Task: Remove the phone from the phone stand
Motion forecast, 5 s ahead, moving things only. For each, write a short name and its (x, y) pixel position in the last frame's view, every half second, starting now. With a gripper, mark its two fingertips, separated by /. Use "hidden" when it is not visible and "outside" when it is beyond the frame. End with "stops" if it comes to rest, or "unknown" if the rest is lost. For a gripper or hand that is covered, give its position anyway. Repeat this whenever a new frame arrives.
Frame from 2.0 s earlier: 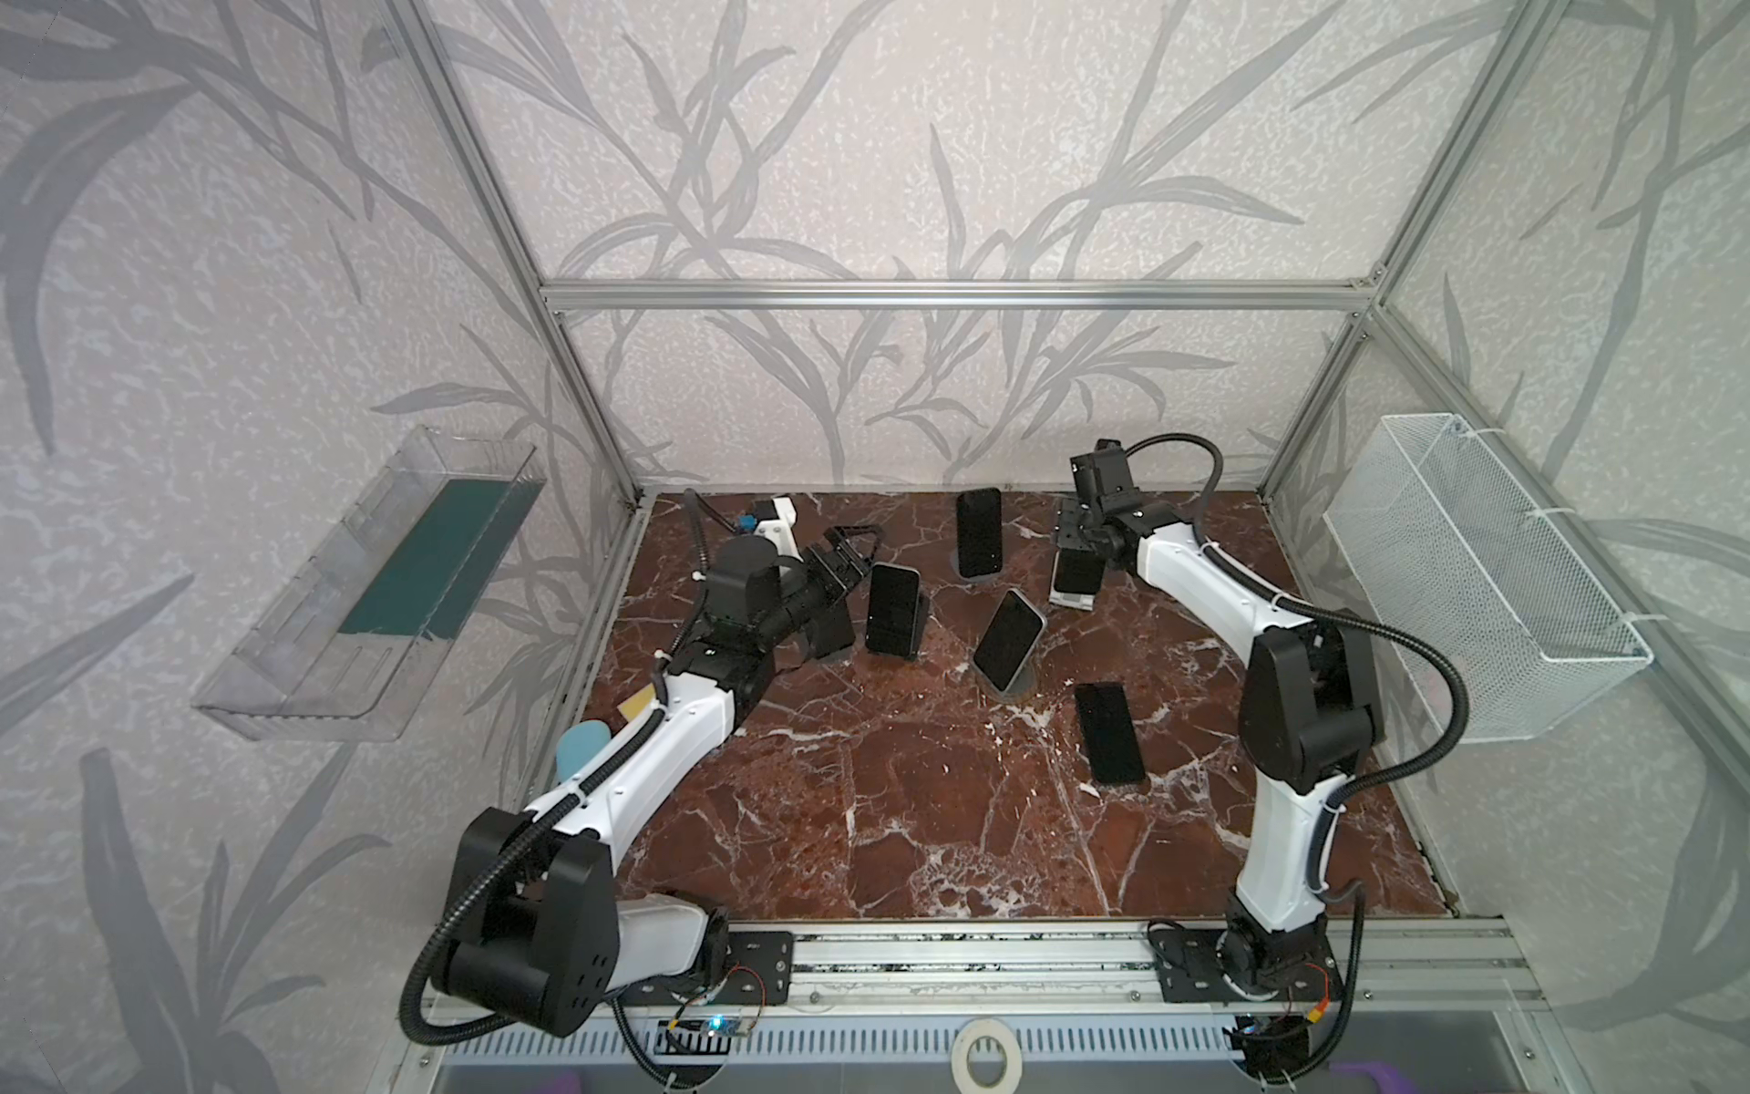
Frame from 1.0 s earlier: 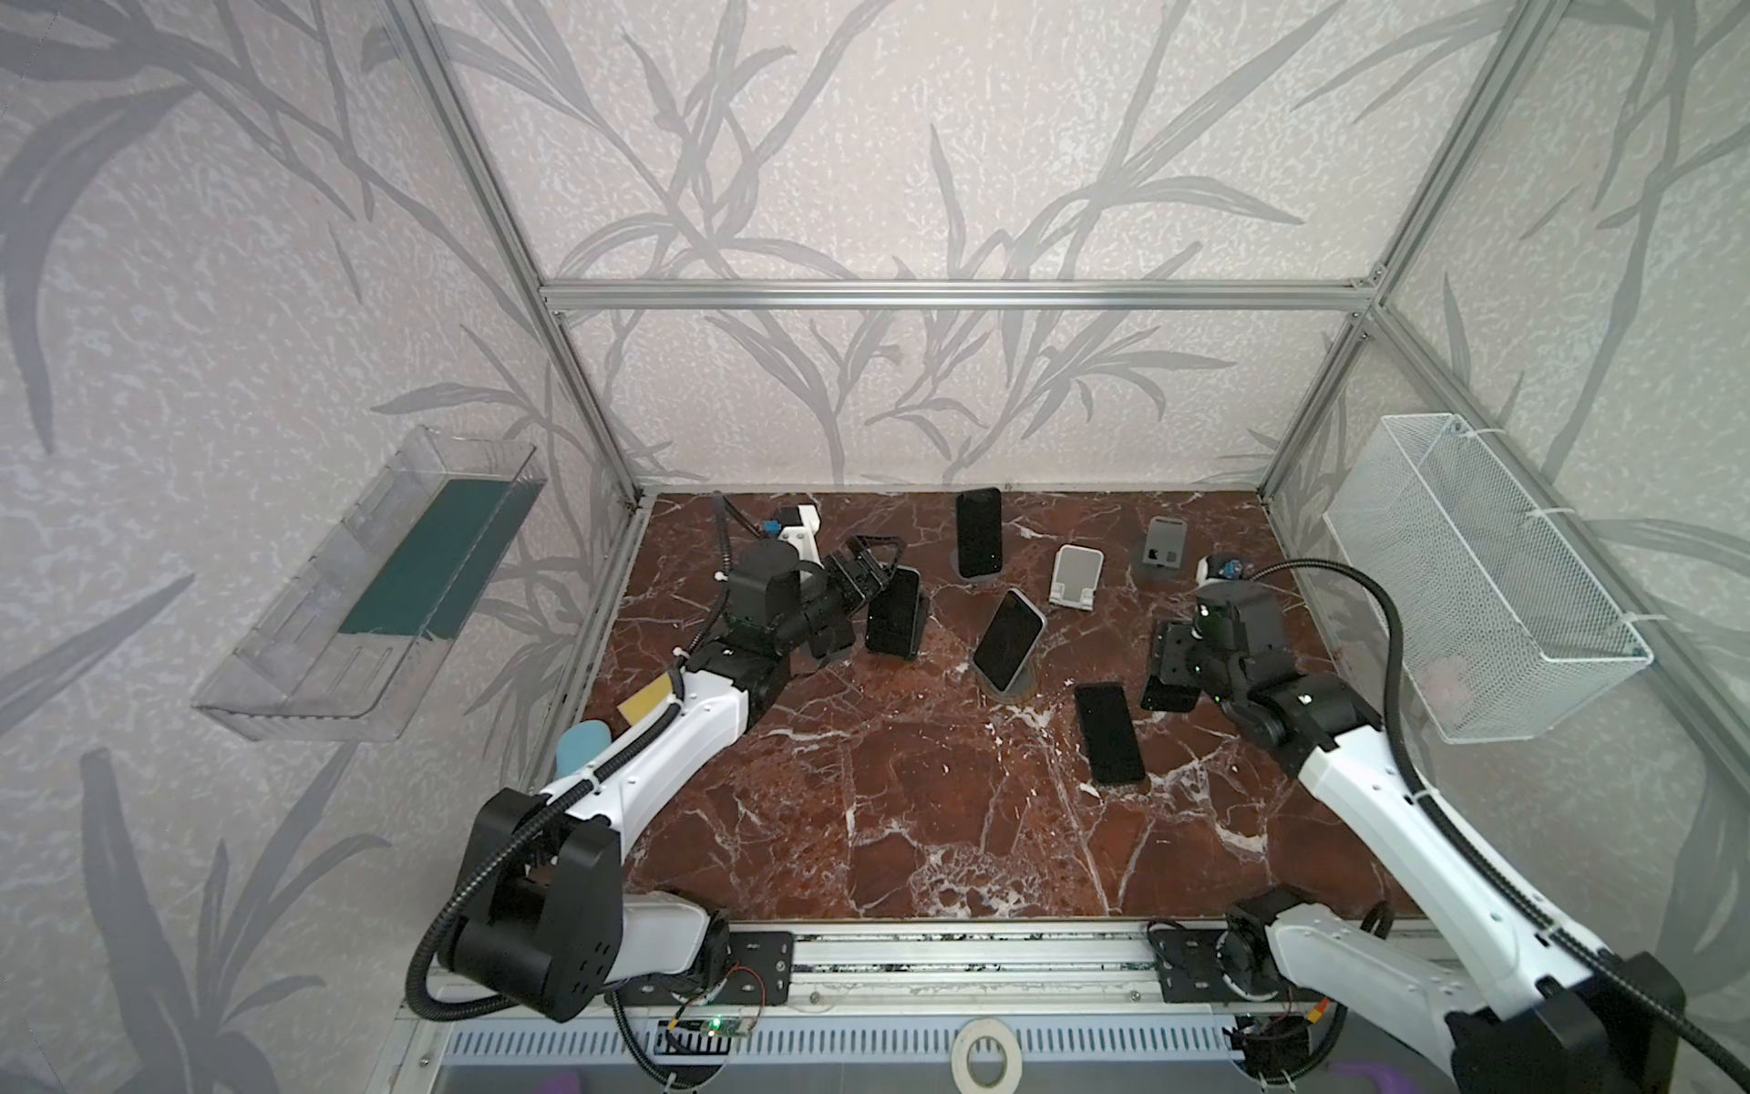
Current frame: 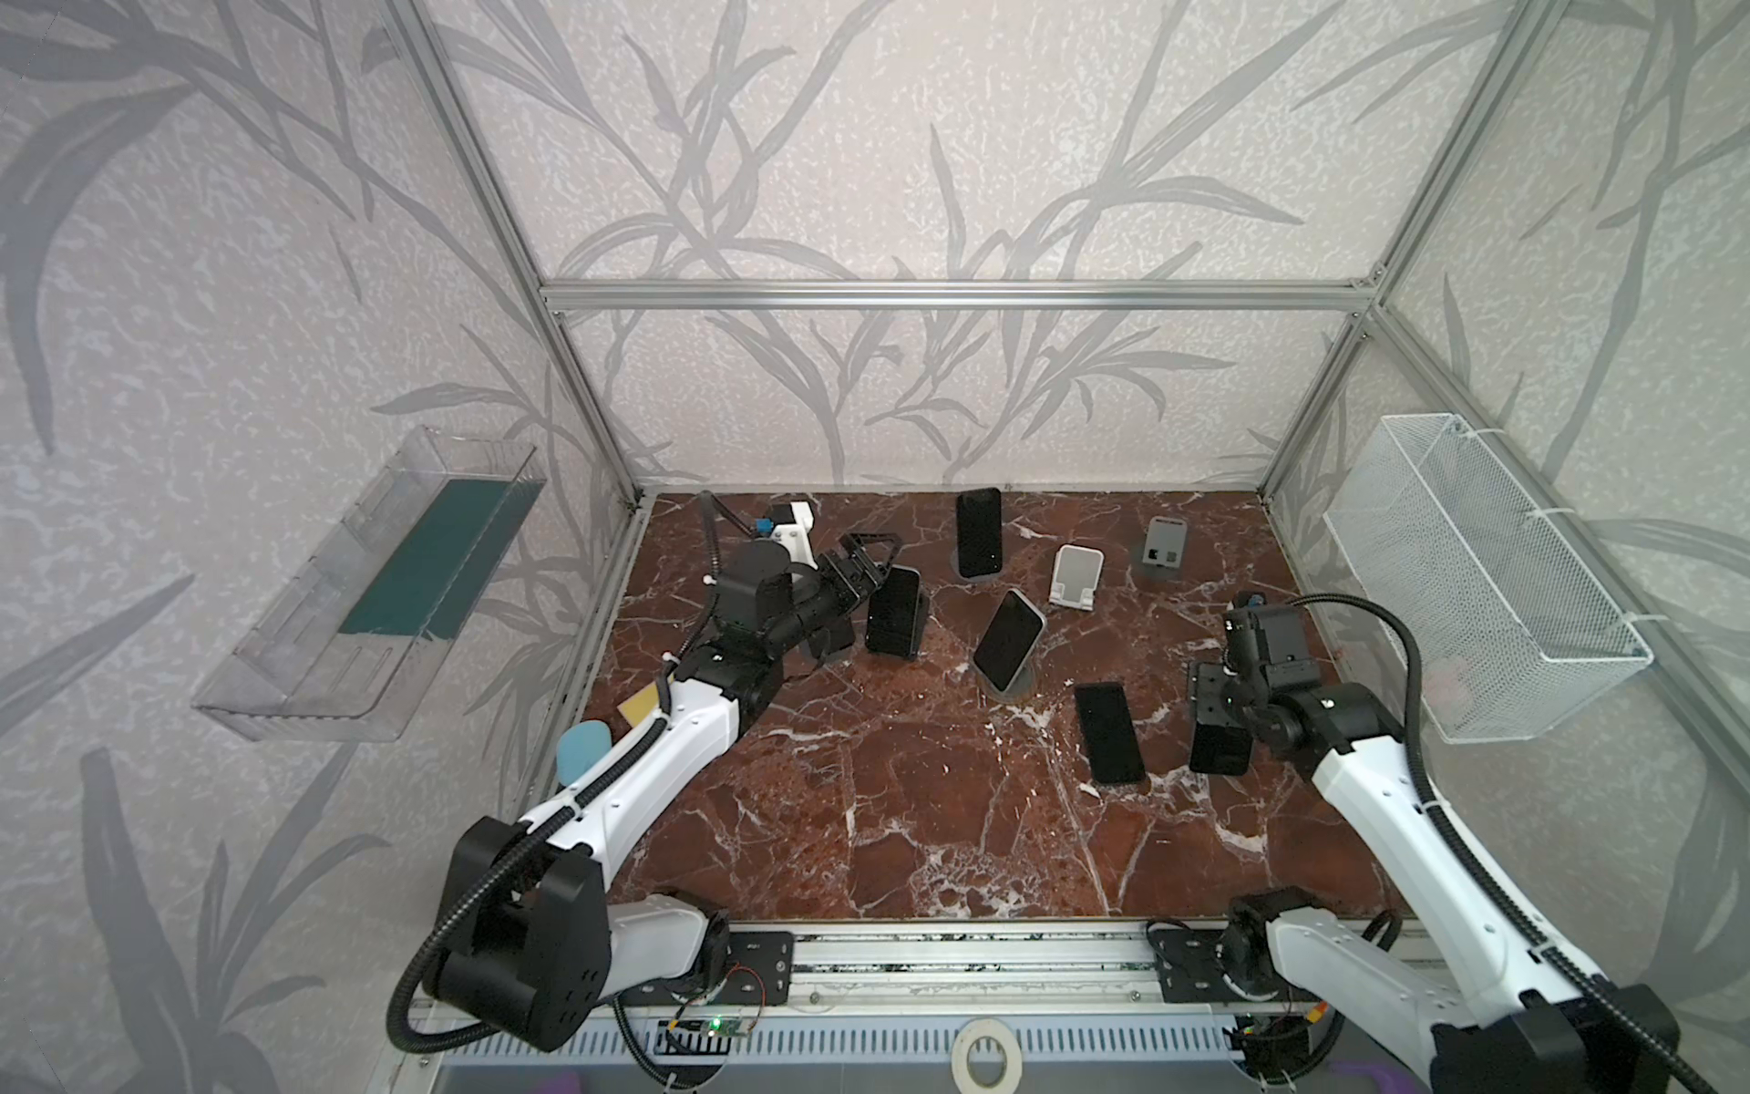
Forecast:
black phone: (1220, 725) (1209, 722) (1195, 722) (1183, 725) (1173, 728) stops
robot's right gripper: (1195, 685)/(1256, 690) (1184, 682)/(1242, 686) (1167, 689)/(1222, 689) (1152, 686)/(1205, 683) (1137, 690)/(1186, 687) (1135, 694)/(1184, 691) stops

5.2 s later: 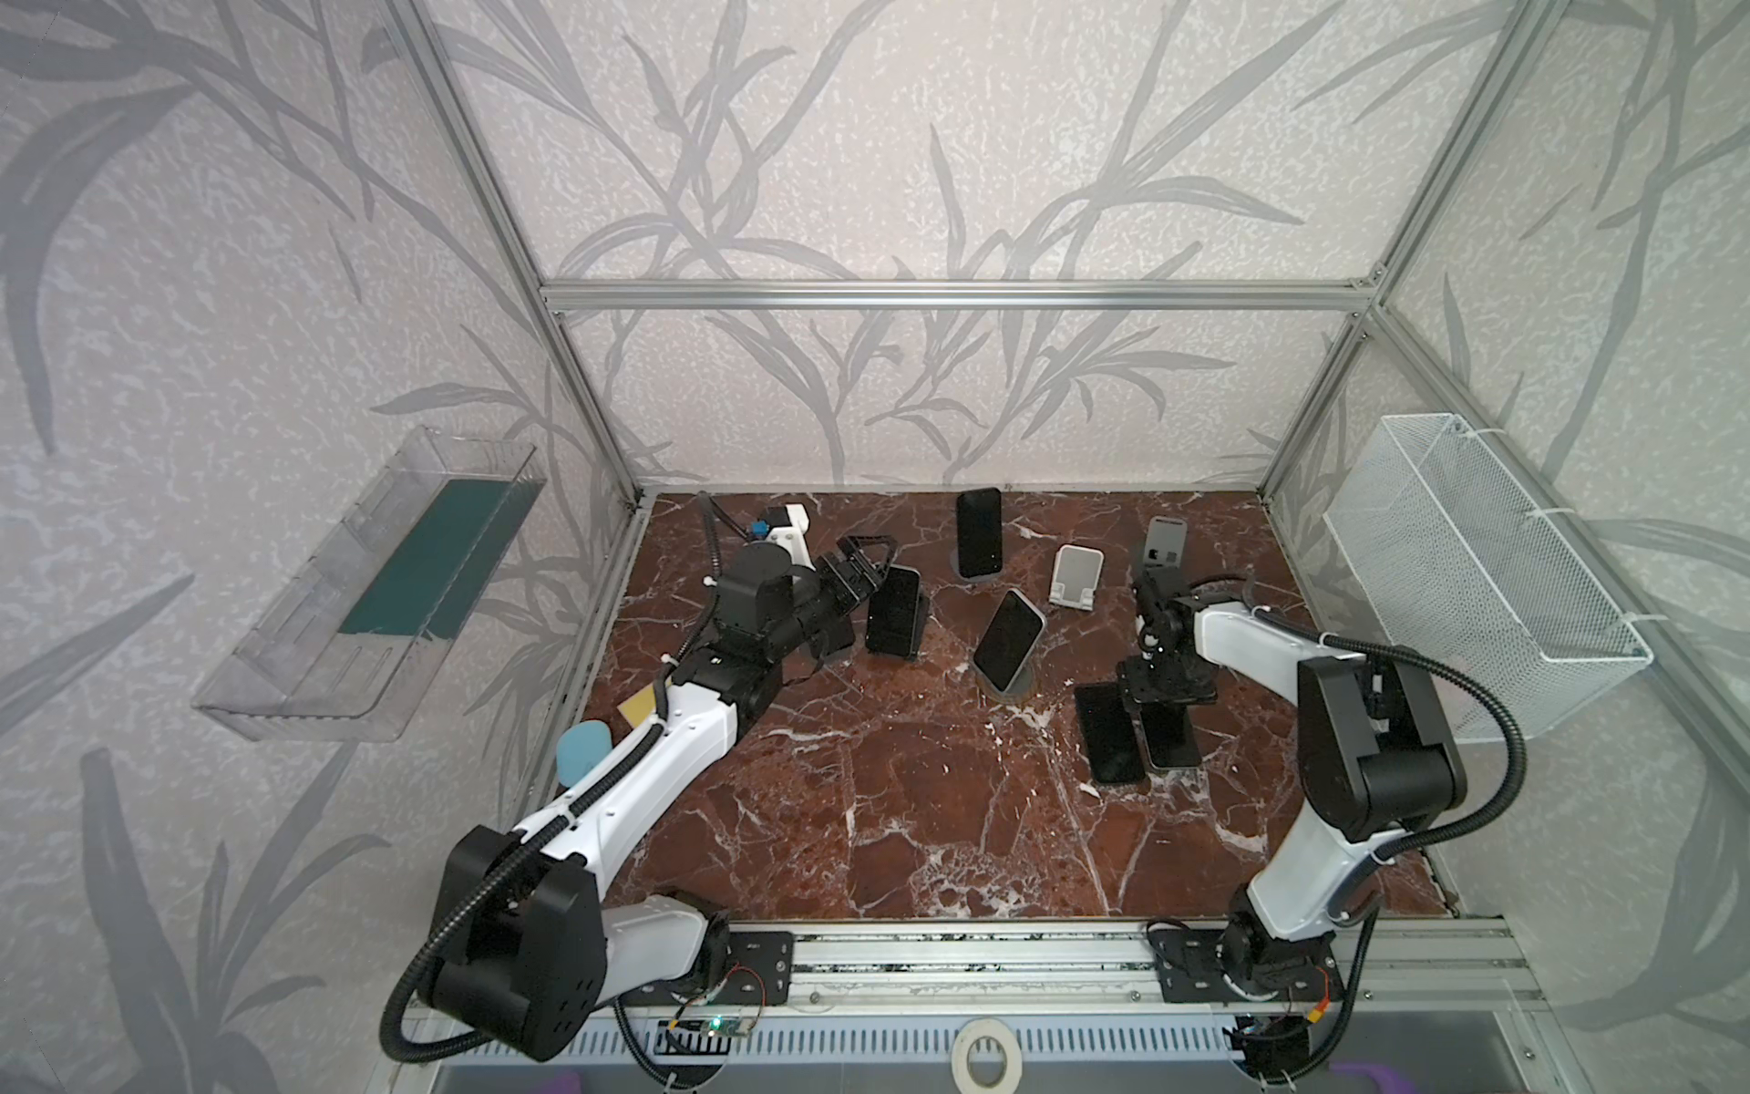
robot's left gripper: (865, 571)/(897, 542) (868, 571)/(901, 544) (870, 573)/(903, 547) (870, 572)/(904, 546) (866, 569)/(901, 543) (825, 568)/(875, 541) (725, 568)/(771, 526) (701, 582)/(741, 534) (713, 582)/(745, 534) stops
robot's right gripper: (1129, 707)/(1180, 702) (1131, 713)/(1179, 708) (1135, 723)/(1181, 719) (1136, 727)/(1181, 722) (1130, 658)/(1183, 659) (1035, 595)/(1080, 593) (903, 615)/(956, 595) (813, 619)/(875, 581) (770, 579)/(833, 545) stops

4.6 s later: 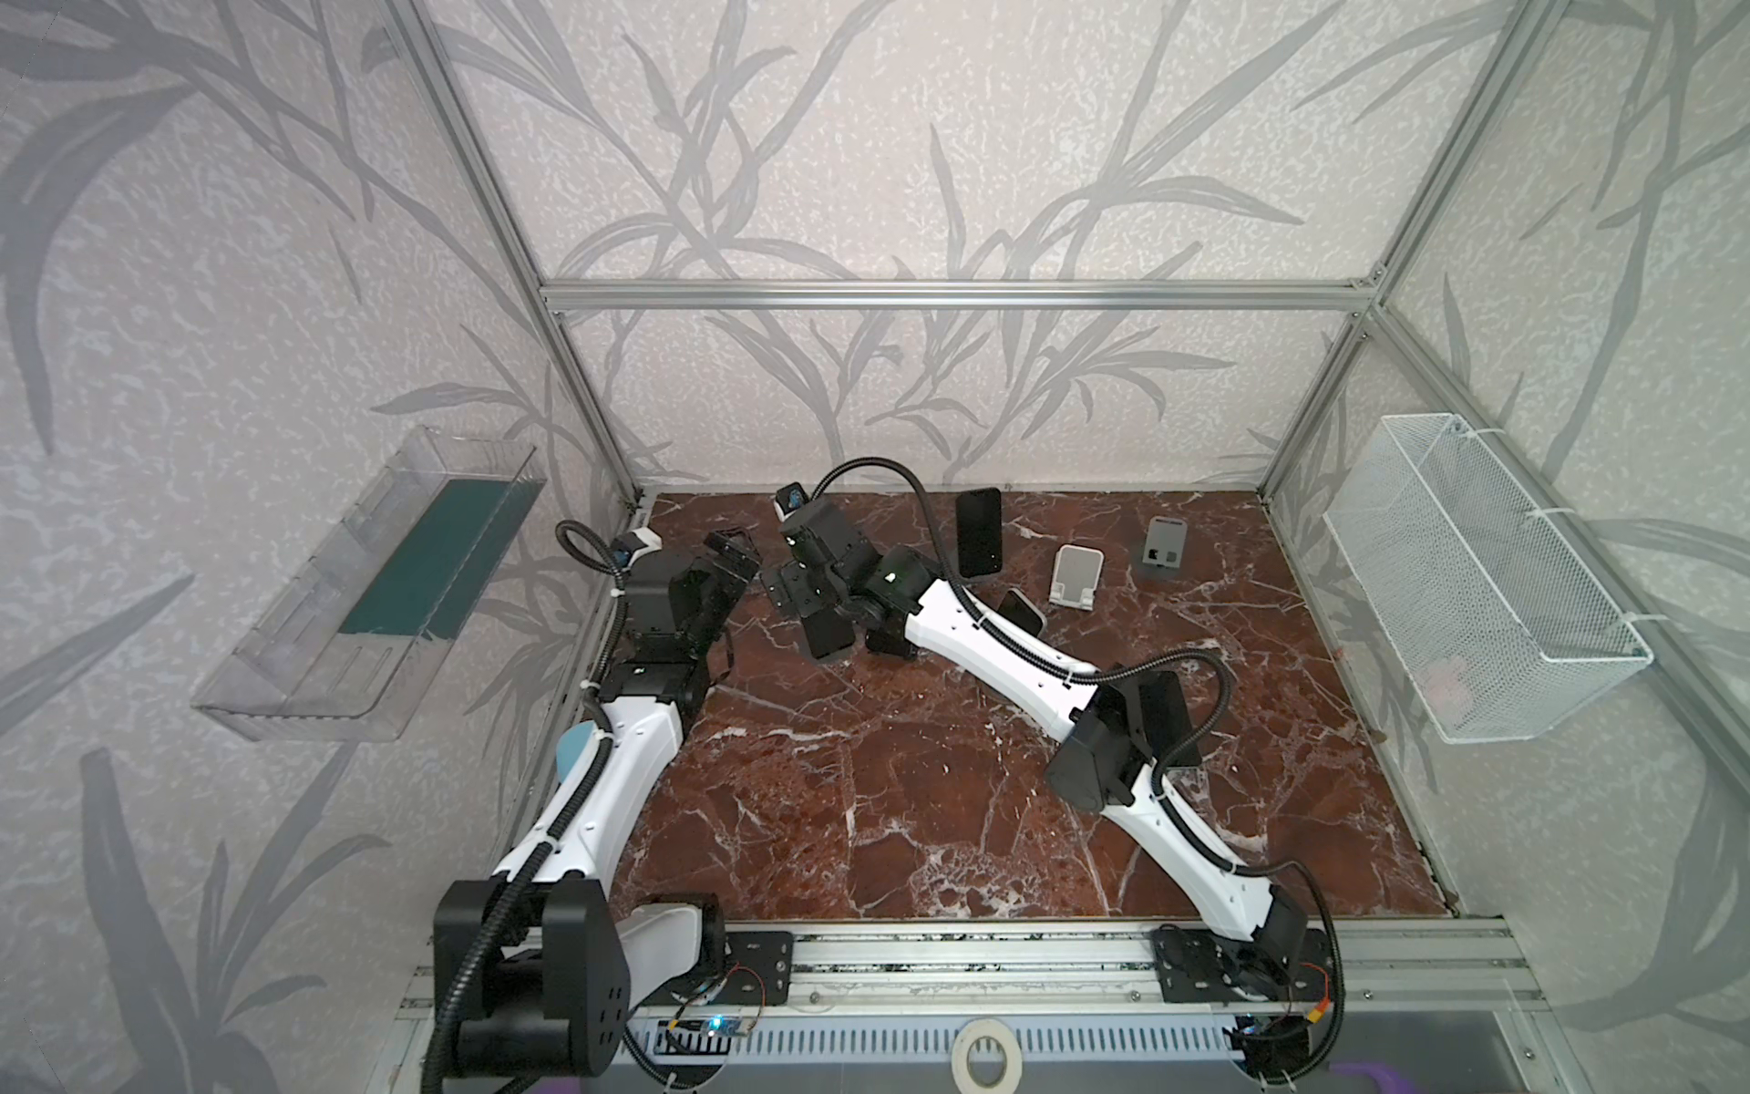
black phone: (823, 610) (823, 610) (823, 610) (823, 610) (823, 610) (823, 610) (823, 610) (820, 604) (821, 588) (823, 573) (861, 562)
robot's right gripper: (773, 577)/(835, 545) (772, 588)/(832, 558) (775, 592)/(831, 565) (782, 587)/(832, 565) (787, 589)/(838, 567) (787, 588)/(833, 568) (786, 589)/(831, 568) (784, 591)/(828, 568) (777, 581)/(821, 557) (779, 559)/(826, 531) (803, 523)/(854, 492)

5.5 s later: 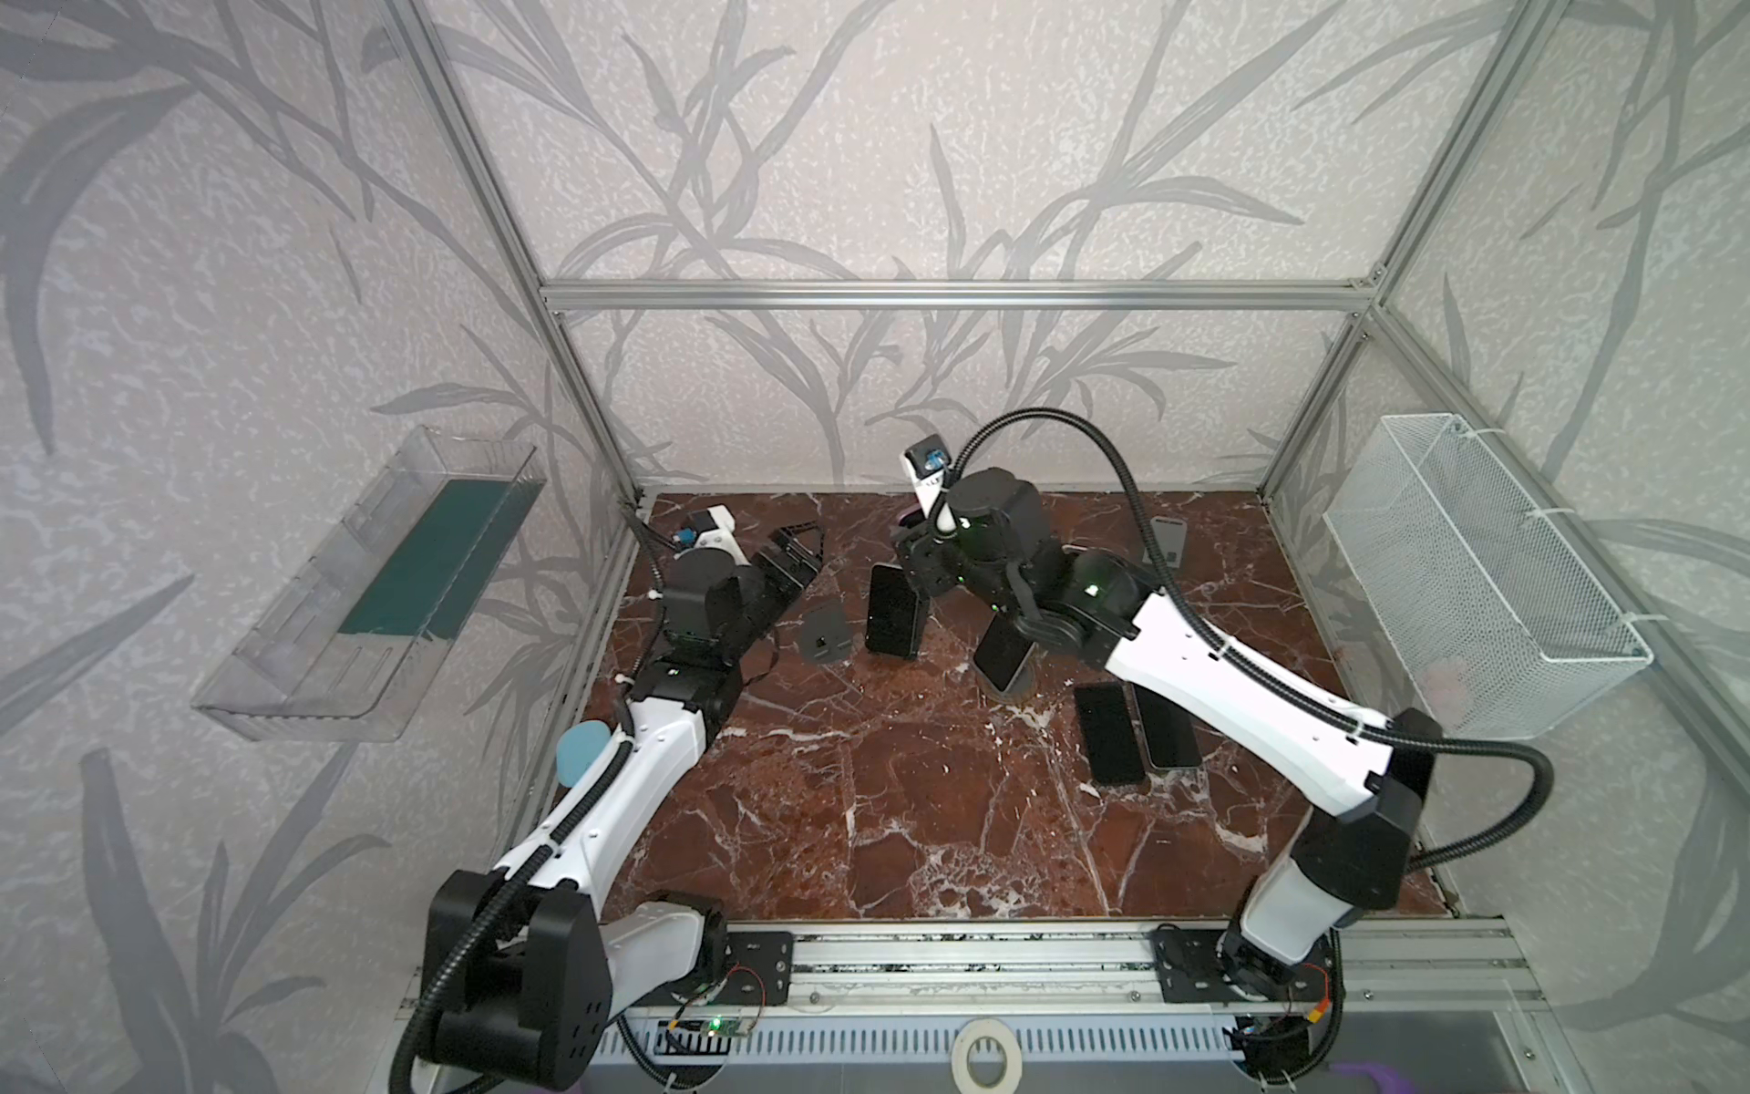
black phone: (924, 555) (1116, 560) (1176, 616) (1195, 635) (1213, 643) (1230, 651) (1235, 658) (1240, 666) (1236, 678) (1232, 694) (1235, 715)
robot's left gripper: (796, 560)/(825, 526) (880, 578)/(917, 557) stops
robot's right gripper: (894, 527)/(948, 496) (1092, 518)/(1155, 499) (1167, 575)/(1229, 567) (1167, 607)/(1225, 603) (1185, 623)/(1240, 614) (1203, 641)/(1258, 632) (1202, 641)/(1255, 630) (1211, 651)/(1266, 639) (1207, 667)/(1260, 656) (1196, 664)/(1246, 655) (1195, 689)/(1244, 681)

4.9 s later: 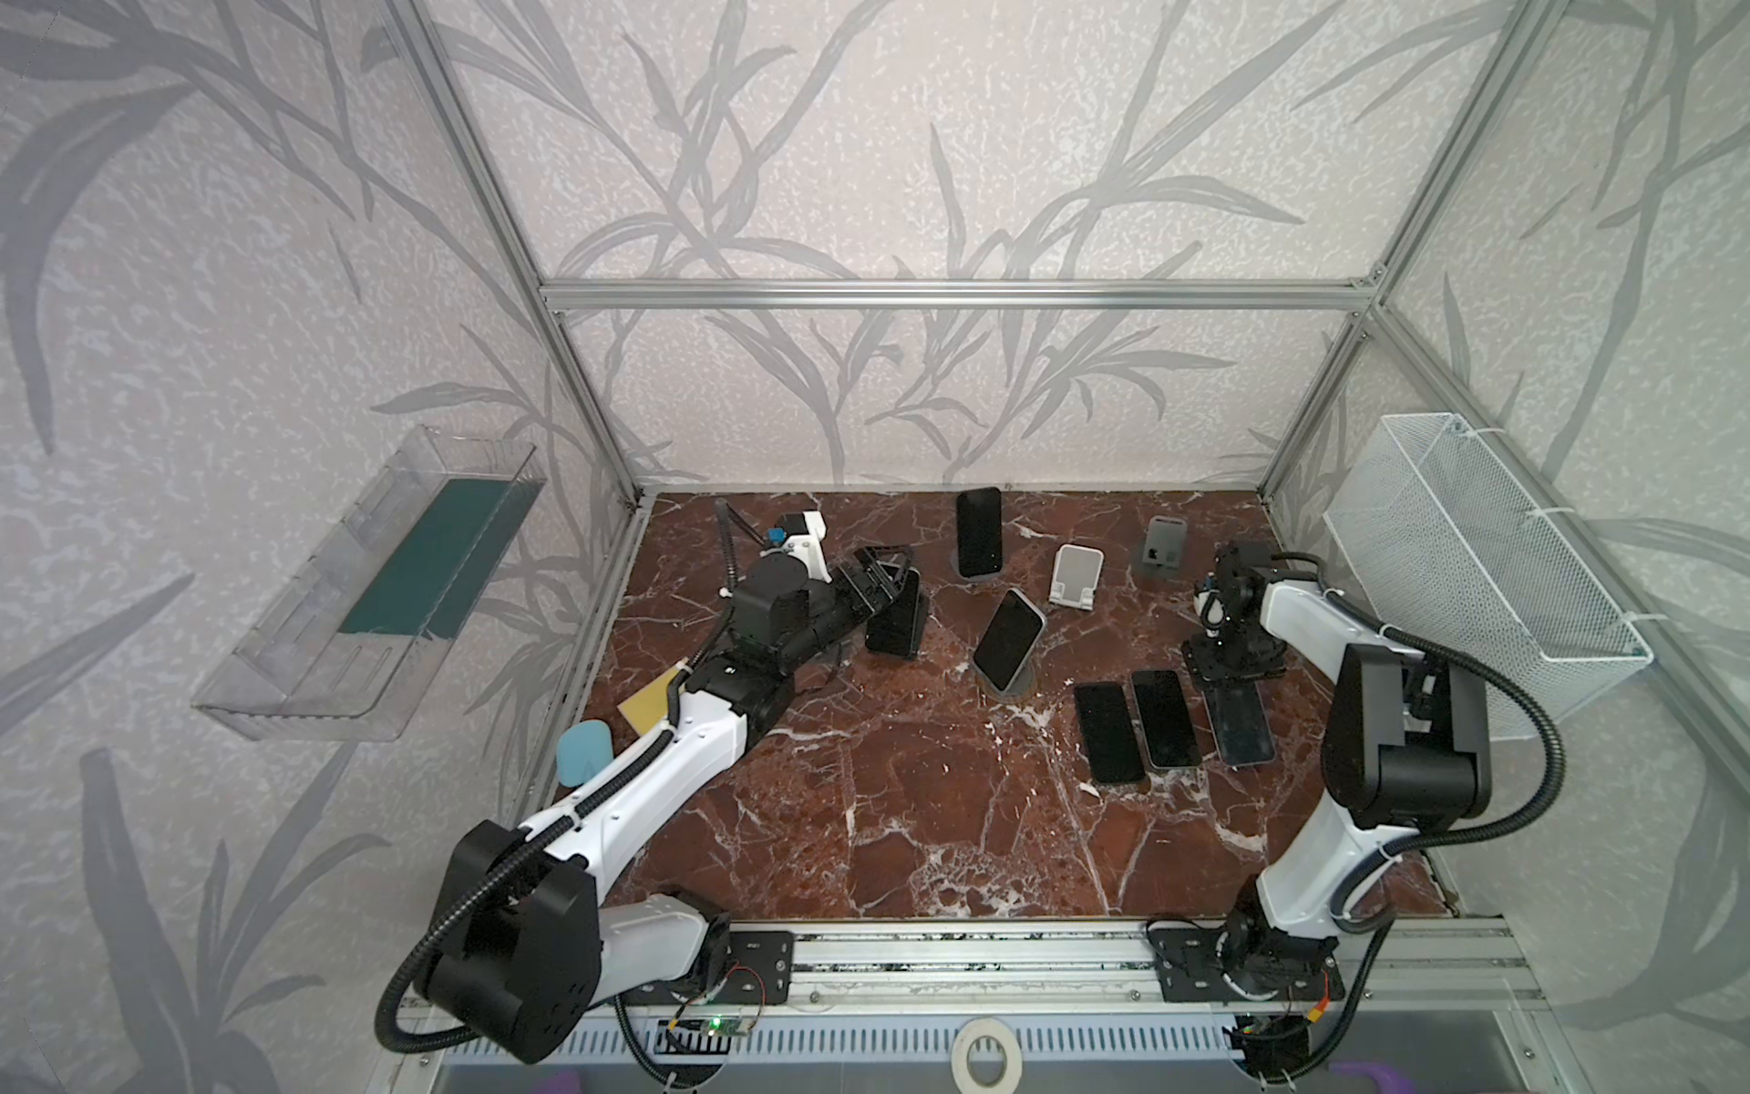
robot's left gripper: (878, 577)/(910, 551) (880, 580)/(912, 553) (875, 579)/(907, 552) (872, 576)/(904, 549) (854, 573)/(888, 545) (836, 578)/(870, 549) (910, 602)/(969, 607) (966, 617)/(1019, 659) (990, 597)/(1037, 648) (1011, 595)/(1055, 644) (1004, 597)/(1048, 646)
robot's right gripper: (1196, 685)/(1245, 677) (1190, 691)/(1238, 685) (1187, 688)/(1235, 685) (1184, 684)/(1236, 682) (1221, 595)/(1287, 604) (1114, 578)/(1182, 575) (1102, 600)/(1172, 600) (1107, 627)/(1167, 641) (1104, 626)/(1161, 638) (1099, 624)/(1153, 634) (1095, 621)/(1148, 630)

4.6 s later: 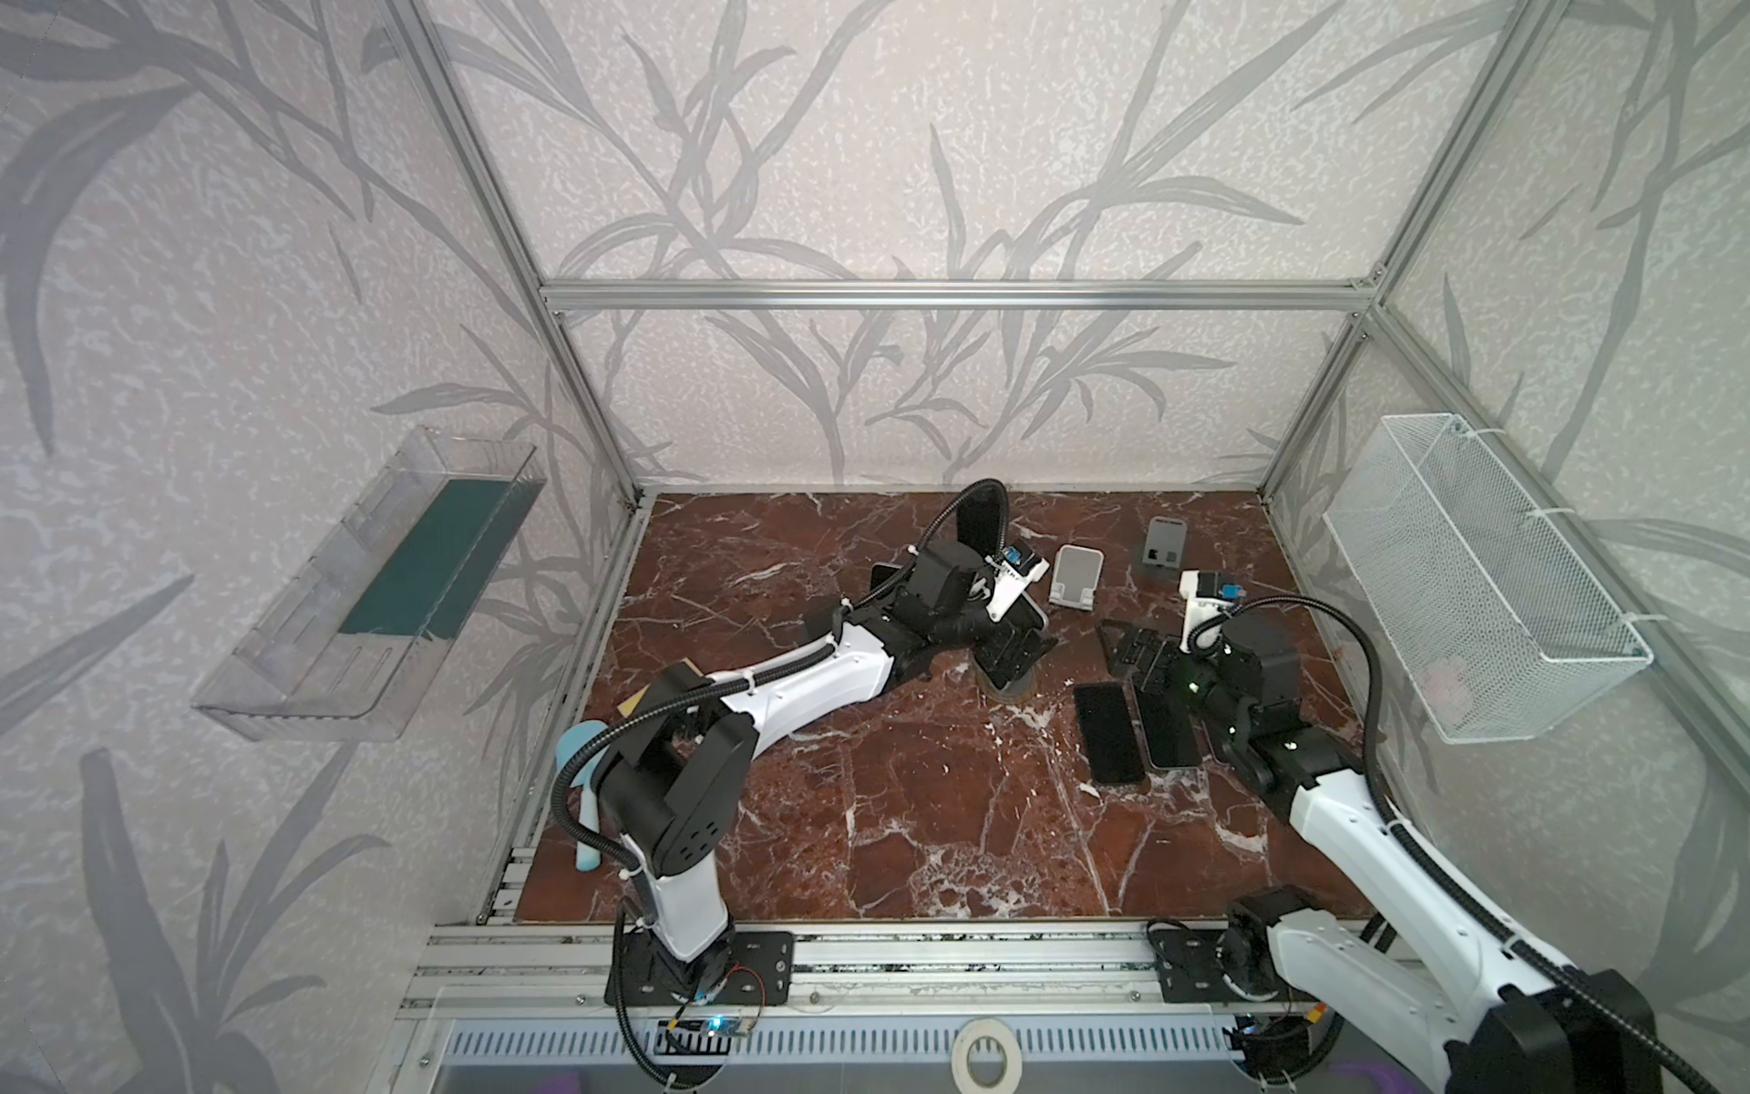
black phone with silver edge: (1006, 640) (1006, 640) (1006, 640) (1006, 640) (1005, 634) (999, 644) (984, 684) (974, 733) (990, 766) (1003, 786) (1016, 795)
robot's left gripper: (1011, 594)/(1055, 644) (1003, 595)/(1047, 644) (1005, 602)/(1043, 643) (1013, 605)/(1043, 637) (1009, 601)/(1039, 633) (995, 600)/(1031, 632) (957, 641)/(1005, 663) (949, 693)/(1000, 708) (965, 726)/(1016, 729) (976, 747)/(1027, 746) (995, 757)/(1045, 756)

